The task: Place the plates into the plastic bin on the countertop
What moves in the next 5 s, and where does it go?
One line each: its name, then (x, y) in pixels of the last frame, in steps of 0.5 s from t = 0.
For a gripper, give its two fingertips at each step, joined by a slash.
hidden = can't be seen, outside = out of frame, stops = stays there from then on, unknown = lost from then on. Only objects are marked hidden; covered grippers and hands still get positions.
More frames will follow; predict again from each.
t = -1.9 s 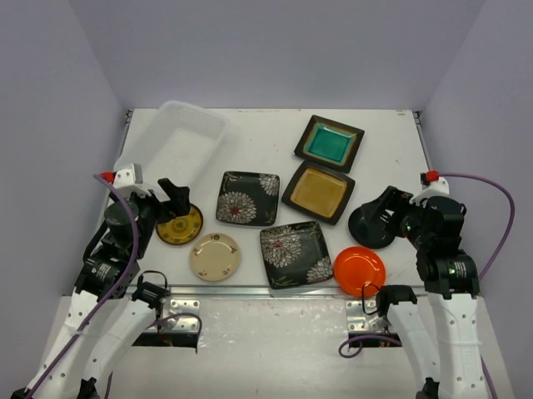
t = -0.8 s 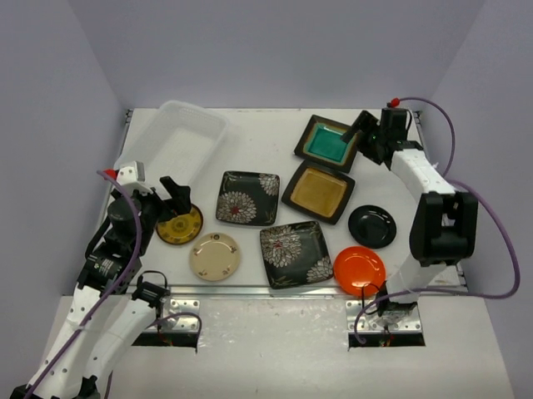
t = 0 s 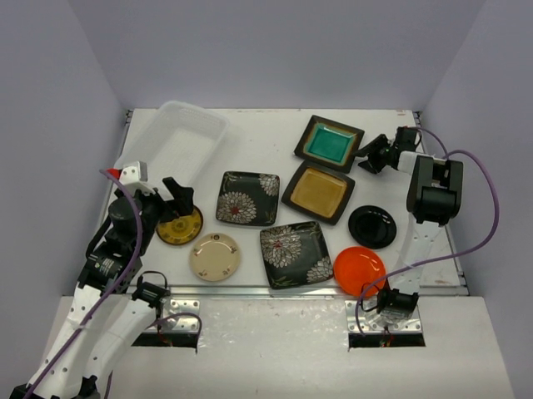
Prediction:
teal square plate: (329, 144) (328, 141) (319, 135) (277, 152) (268, 169) (252, 168) (202, 149) (174, 143) (174, 142) (180, 146) (180, 150)
robot's left gripper: (160, 193)/(191, 189) (162, 194)/(193, 190) (167, 193)/(198, 191) (194, 155)/(223, 152) (232, 176)/(238, 175) (231, 174)/(231, 174) (193, 156)/(193, 156) (146, 152)/(146, 152) (157, 139)/(157, 138) (156, 155)/(163, 130) (153, 161)/(165, 136)
robot's right gripper: (353, 154)/(358, 163) (344, 154)/(344, 154) (335, 148)/(335, 148) (298, 161)/(298, 161) (293, 184)/(293, 184) (291, 181)/(292, 183) (297, 171)/(304, 180) (308, 196)/(319, 199) (310, 210)/(321, 212) (311, 213)/(324, 214) (324, 202)/(346, 210)

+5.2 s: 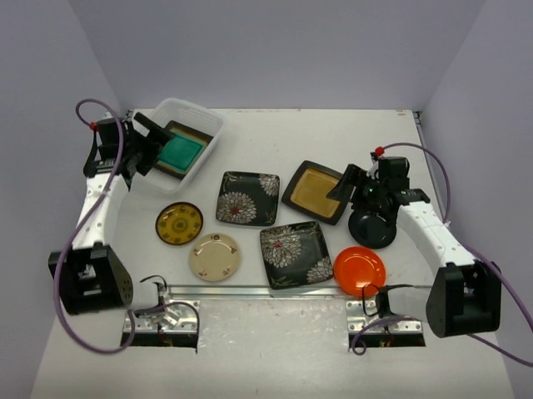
amber square plate: (318, 192) (318, 192) (318, 192) (314, 189) (316, 172) (309, 169) (296, 178) (279, 167) (217, 142) (164, 141) (177, 149)
robot's left gripper: (158, 157)/(175, 136) (180, 188)/(202, 184) (181, 190)/(204, 187) (185, 191)/(207, 188) (198, 191)/(216, 188) (240, 173)/(255, 171) (264, 169)/(270, 169) (258, 165)/(258, 165) (154, 135)/(154, 135) (152, 150)/(152, 149) (157, 165)/(164, 143)
robot's right gripper: (329, 195)/(351, 206) (339, 176)/(357, 190) (333, 189)/(345, 200) (336, 196)/(336, 197) (339, 177)/(339, 177) (333, 175)/(333, 175) (323, 179)/(323, 179) (323, 172)/(326, 181) (329, 178)/(340, 187) (327, 205)/(338, 212) (329, 209)/(341, 216)

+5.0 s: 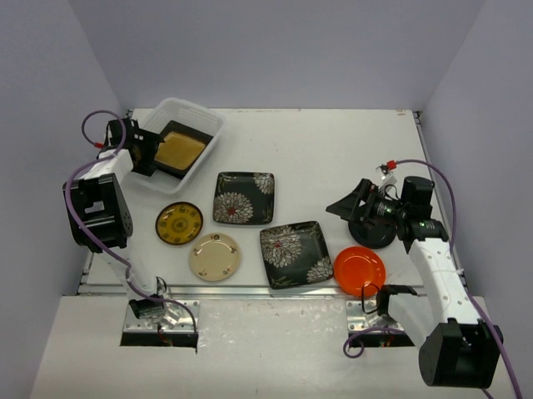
black floral square plate: (297, 254) (297, 254) (297, 254) (296, 254) (294, 251) (288, 241) (267, 218) (201, 165) (164, 142) (166, 140) (176, 147)
robot's left gripper: (157, 164)/(164, 143) (162, 169)/(172, 145) (152, 147)/(165, 122) (150, 139)/(171, 129) (189, 187)/(209, 182) (233, 217)/(249, 216) (259, 223)/(260, 223) (224, 191)/(225, 190) (151, 153)/(151, 153) (156, 149)/(156, 145) (162, 166)/(169, 142)
robot's right gripper: (328, 208)/(341, 215) (329, 224)/(349, 231) (320, 238)/(342, 240) (318, 245)/(327, 246) (314, 247)/(314, 247) (313, 230)/(313, 230) (306, 221)/(306, 221) (310, 205)/(318, 212) (318, 210)/(327, 219) (318, 216)/(328, 226) (304, 218)/(318, 228)

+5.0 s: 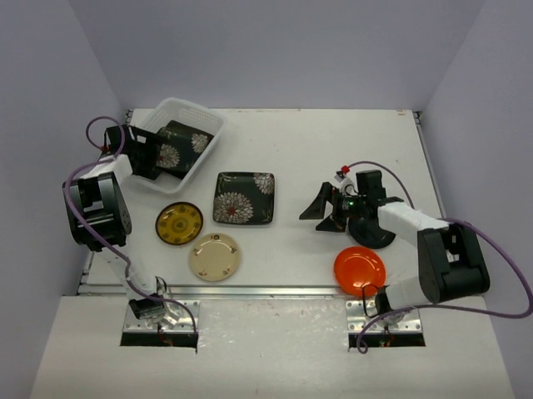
black floral square plate: (244, 198) (244, 198) (244, 198) (247, 200) (266, 210) (279, 208) (248, 187) (175, 145) (166, 142) (174, 145) (177, 147)
robot's left gripper: (161, 167)/(168, 142) (153, 159)/(164, 136) (157, 164)/(170, 142) (148, 160)/(164, 138) (221, 183)/(240, 181) (248, 201)/(258, 202) (235, 186)/(236, 186) (140, 155)/(140, 154) (150, 147)/(150, 145) (152, 159)/(163, 135) (153, 167)/(168, 146)
robot's right gripper: (302, 217)/(316, 227) (273, 213)/(289, 223) (262, 199)/(279, 210) (267, 201)/(268, 201) (304, 213)/(304, 213) (305, 210)/(305, 210) (306, 200)/(314, 207) (320, 211)/(330, 219) (321, 216)/(330, 223) (316, 222)/(325, 229) (291, 240)/(305, 243)

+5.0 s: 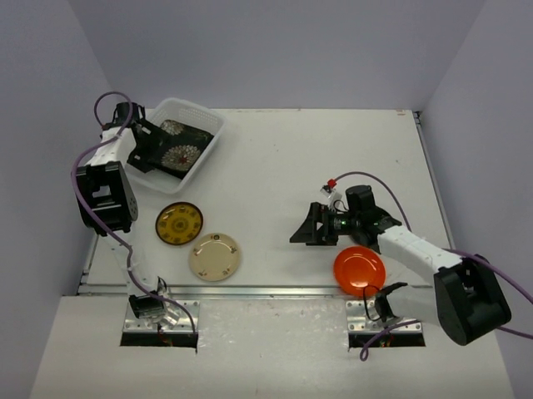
cream round plate: (215, 257) (215, 257) (217, 257) (230, 251) (277, 222) (278, 217) (229, 181) (181, 145) stops
yellow patterned round plate: (179, 223) (179, 223) (178, 221) (176, 218) (176, 218) (176, 218) (176, 218) (176, 218) (176, 218) (177, 219) (199, 228)
robot's left gripper: (153, 167)/(168, 146) (135, 153)/(154, 131) (141, 176)/(165, 161) (173, 202)/(195, 191) (239, 226)/(255, 223) (260, 208)/(260, 208) (159, 145)/(160, 145) (153, 153)/(166, 133) (144, 163)/(161, 140) (136, 169)/(160, 153) (153, 187)/(178, 174)
robot's right gripper: (291, 240)/(305, 243) (251, 245)/(269, 246) (226, 241)/(230, 242) (260, 244)/(260, 244) (299, 213)/(299, 213) (292, 212)/(308, 215) (303, 223)/(322, 228) (302, 233)/(321, 237) (244, 231)/(263, 232) (190, 215)/(199, 217) (224, 229)/(224, 229)

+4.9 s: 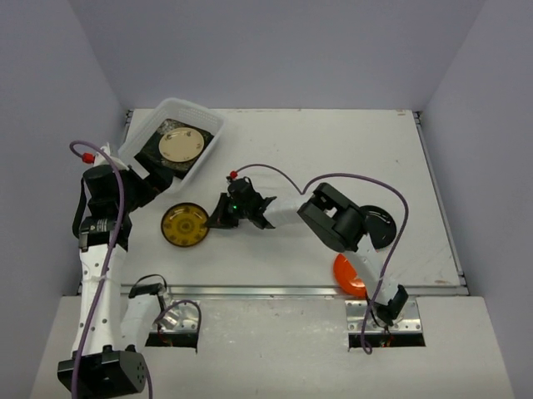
yellow patterned round plate: (185, 224) (248, 232) (268, 217) (253, 189) (169, 131) (180, 145) stops
orange round plate: (359, 271) (359, 271) (359, 271) (359, 271) (359, 271) (359, 271) (359, 271) (359, 271) (359, 271) (336, 259) (172, 123)
robot's left gripper: (149, 188)/(173, 174) (209, 201)/(229, 196) (247, 210)/(253, 209) (227, 175)/(227, 175) (153, 138)/(153, 138) (155, 155)/(168, 133) (220, 153)/(242, 142) (308, 244)/(329, 247) (340, 256)/(344, 257) (318, 243)/(318, 243) (158, 137)/(158, 137)
robot's right gripper: (208, 223)/(208, 223) (296, 210)/(296, 210) (291, 218)/(291, 218) (291, 210)/(304, 217) (308, 222)/(327, 226) (313, 230)/(333, 231) (340, 211)/(367, 216) (363, 219)/(393, 224) (358, 228)/(387, 230) (358, 229)/(387, 230) (346, 226)/(374, 227)

